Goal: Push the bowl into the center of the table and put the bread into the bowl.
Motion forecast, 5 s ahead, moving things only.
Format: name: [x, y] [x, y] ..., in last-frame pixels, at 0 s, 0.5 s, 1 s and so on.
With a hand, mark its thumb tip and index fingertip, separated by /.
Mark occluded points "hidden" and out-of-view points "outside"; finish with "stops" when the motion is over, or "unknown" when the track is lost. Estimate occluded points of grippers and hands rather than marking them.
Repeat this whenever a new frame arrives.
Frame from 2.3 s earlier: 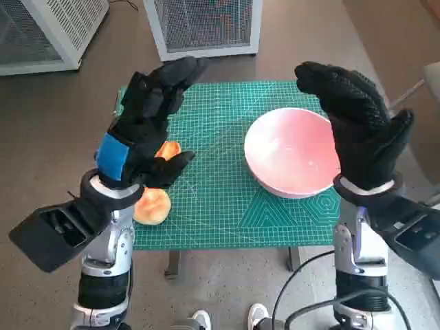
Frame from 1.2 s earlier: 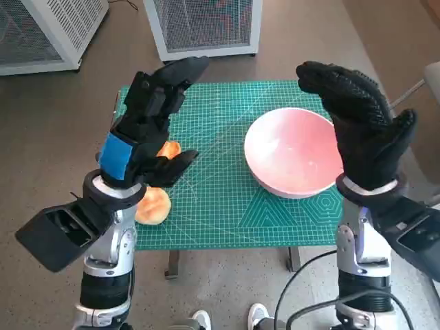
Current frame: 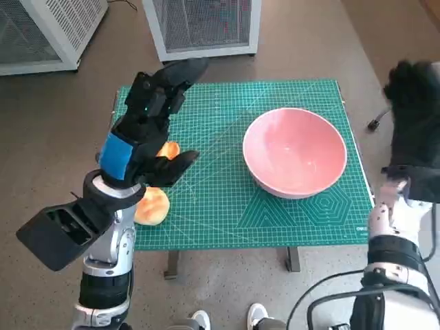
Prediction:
pink bowl: [296, 153] [296, 153] [291, 153] [274, 155] [257, 157] [253, 159] [248, 160] [243, 162] stops
hand on the left: [197, 153]/[207, 60] [195, 153]/[205, 61] [190, 156]/[199, 67] [184, 158]/[191, 69] [177, 161]/[182, 71] [164, 158]/[161, 70] [150, 154]/[140, 69] [136, 151]/[120, 69] [141, 152]/[134, 74] [147, 154]/[149, 81] [152, 159]/[163, 98]
hand on the right: [437, 72]/[406, 63] [428, 113]/[389, 102] [395, 125]/[363, 118] [377, 117]/[344, 110] [360, 109]/[326, 102] [367, 92]/[328, 81] [375, 75]/[330, 59] [382, 58]/[332, 37] [381, 79]/[303, 50] [379, 95]/[280, 61] [379, 96]/[280, 63]

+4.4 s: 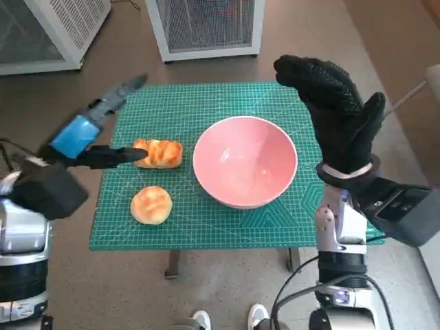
long ridged bread roll: [155, 154] [155, 154] [155, 154] [155, 154] [155, 154] [157, 155] [158, 151] [162, 125] [180, 116] [217, 140] [231, 156]
hand on the left: [146, 153]/[146, 78] [151, 158]/[161, 95] [157, 162]/[175, 112] [156, 164]/[169, 123] [155, 166]/[164, 135] [156, 168]/[165, 138] [156, 164]/[166, 135] [156, 140]/[170, 105] [171, 133]/[189, 93] [203, 155]/[228, 119] [216, 170]/[244, 135]
hand on the right: [379, 95]/[280, 61] [379, 96]/[280, 63] [378, 97]/[279, 64] [382, 98]/[283, 64] [386, 98]/[286, 63] [386, 100]/[286, 65] [387, 102]/[286, 66] [386, 102]/[285, 67] [387, 104]/[285, 68] [388, 106]/[286, 71] [388, 109]/[287, 74]

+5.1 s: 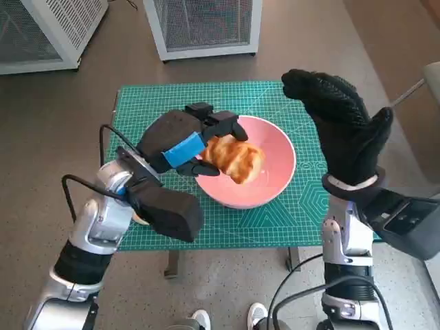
long ridged bread roll: [233, 158] [240, 168] stops
hand on the left: [218, 172]/[245, 138] [214, 168]/[248, 120] [204, 174]/[236, 107] [160, 195]/[188, 121] [146, 211]/[172, 140] [137, 225]/[160, 156] [142, 227]/[167, 170] [147, 227]/[171, 181] [151, 225]/[171, 184] [152, 224]/[172, 187] [152, 216]/[172, 184]
hand on the right: [388, 109]/[287, 75] [393, 113]/[290, 77] [390, 115]/[287, 78] [385, 117]/[284, 80] [383, 115]/[283, 80] [382, 113]/[282, 80] [385, 116]/[284, 82] [390, 118]/[287, 83] stops

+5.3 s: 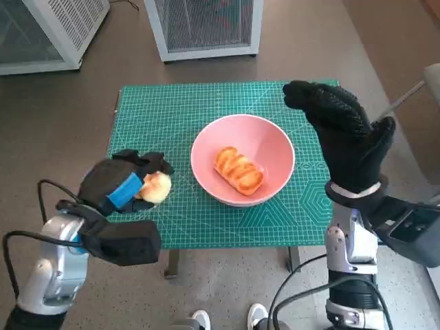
round bread bun: [151, 186] [164, 155] [216, 138] [244, 137] [257, 142] [268, 146] stops
hand on the left: [153, 205]/[172, 171] [165, 175]/[186, 138] [211, 158]/[241, 123] [235, 156]/[270, 121] [239, 163]/[275, 112] [242, 161]/[271, 96] [235, 154]/[253, 77] [219, 140]/[222, 48] [209, 136]/[207, 36] [205, 139]/[202, 38] [200, 142]/[197, 39]
hand on the right: [390, 119]/[288, 86] [388, 119]/[287, 88] [389, 122]/[288, 89] [396, 122]/[295, 89] [400, 123]/[299, 87] [401, 123]/[300, 86] [406, 119]/[303, 83] [421, 110]/[316, 68] [429, 104]/[322, 58] [430, 101]/[320, 54] [431, 98]/[317, 51]

